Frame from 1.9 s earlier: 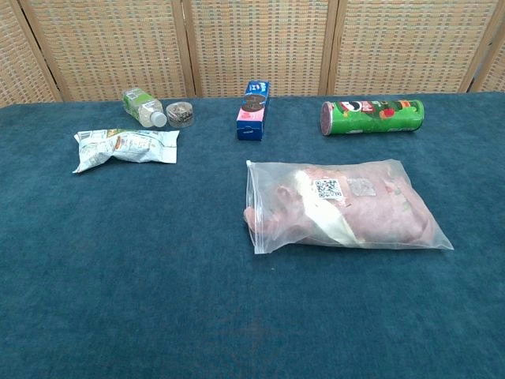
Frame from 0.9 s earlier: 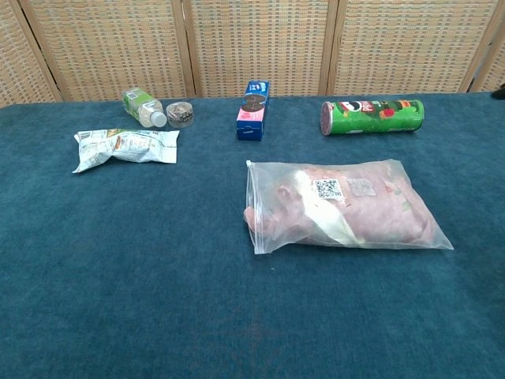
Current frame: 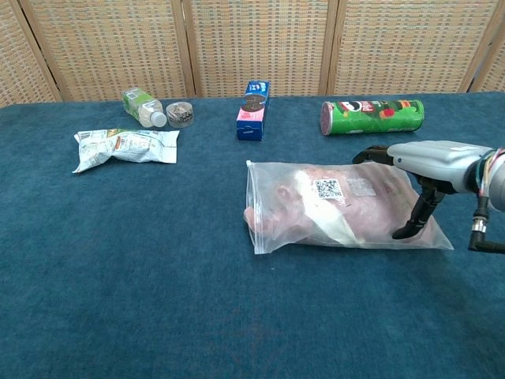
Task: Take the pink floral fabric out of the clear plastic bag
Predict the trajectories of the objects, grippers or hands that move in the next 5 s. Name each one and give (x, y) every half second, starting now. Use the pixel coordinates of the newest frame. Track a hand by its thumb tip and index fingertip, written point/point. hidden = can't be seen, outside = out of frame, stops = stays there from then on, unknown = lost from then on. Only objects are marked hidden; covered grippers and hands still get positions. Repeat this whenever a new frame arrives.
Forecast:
clear plastic zip bag: (341, 206) (342, 208) (335, 201) (276, 177) (217, 159) (206, 154) (208, 151) (208, 151) (209, 153) (211, 152) (215, 152)
pink floral fabric: (344, 207) (345, 209) (336, 203) (275, 179) (217, 160) (206, 155) (208, 152) (210, 152) (212, 153) (216, 151) (220, 151)
left robot hand: outside outside outside outside (57, 150)/(92, 95) (98, 154)/(125, 109) (114, 160)/(134, 114) (123, 169)/(151, 116) (134, 166)/(170, 118) (141, 169)/(176, 124) (146, 173)/(181, 133)
right robot hand: (394, 236)/(353, 161) (390, 244)/(348, 172) (374, 222)/(361, 182) (327, 197)/(309, 151) (269, 179)/(257, 129) (255, 174)/(245, 126) (258, 171)/(248, 122) (258, 171)/(249, 122) (255, 170)/(245, 122) (256, 165)/(245, 118) (258, 160)/(247, 114)

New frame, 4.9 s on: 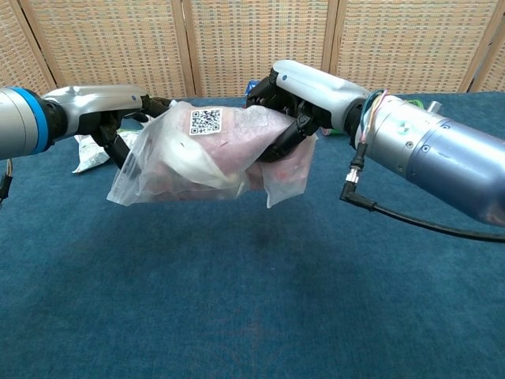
clear plastic zip bag: (215, 152) (216, 153) (224, 160) (239, 174) (246, 174) (252, 172) (250, 173) (247, 172) (248, 173) (246, 173) (242, 172)
pink floral fabric: (219, 151) (221, 151) (230, 159) (245, 173) (251, 173) (257, 171) (254, 171) (252, 171) (252, 172) (251, 171) (246, 171)
left robot hand: (145, 174)/(181, 133) (149, 167)/(177, 138) (161, 164)/(183, 141) (181, 165)/(203, 139) (196, 163)/(217, 133) (205, 158)/(225, 128) (203, 157)/(223, 127) (199, 156)/(220, 126) (200, 158)/(222, 127) (198, 157)/(220, 126) (194, 155)/(215, 125)
right robot hand: (257, 159)/(246, 114) (259, 163)/(249, 116) (272, 174)/(257, 122) (319, 194)/(287, 129) (399, 205)/(341, 139) (383, 237)/(316, 210) (349, 240)/(295, 224) (341, 244)/(290, 230) (328, 248)/(280, 235) (318, 247)/(273, 235) (306, 245)/(270, 233)

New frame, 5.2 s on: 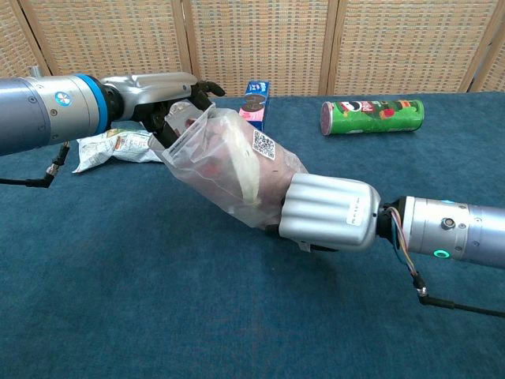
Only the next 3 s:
clear plastic zip bag: (241, 172) (239, 172) (238, 172) (236, 163) (288, 151) (339, 146) (344, 159)
pink floral fabric: (245, 171) (243, 171) (241, 169) (237, 158) (160, 113) (73, 108) (69, 146)
left robot hand: (193, 155)/(213, 125) (190, 154)/(211, 124) (186, 151)/(208, 122) (176, 136)/(195, 102) (84, 72)/(98, 44) outside outside
right robot hand: (301, 244)/(269, 232) (294, 243)/(271, 232) (294, 245)/(271, 235) (305, 234)/(284, 225) (364, 196)/(346, 189) (418, 169)/(400, 162) (459, 173)/(402, 136)

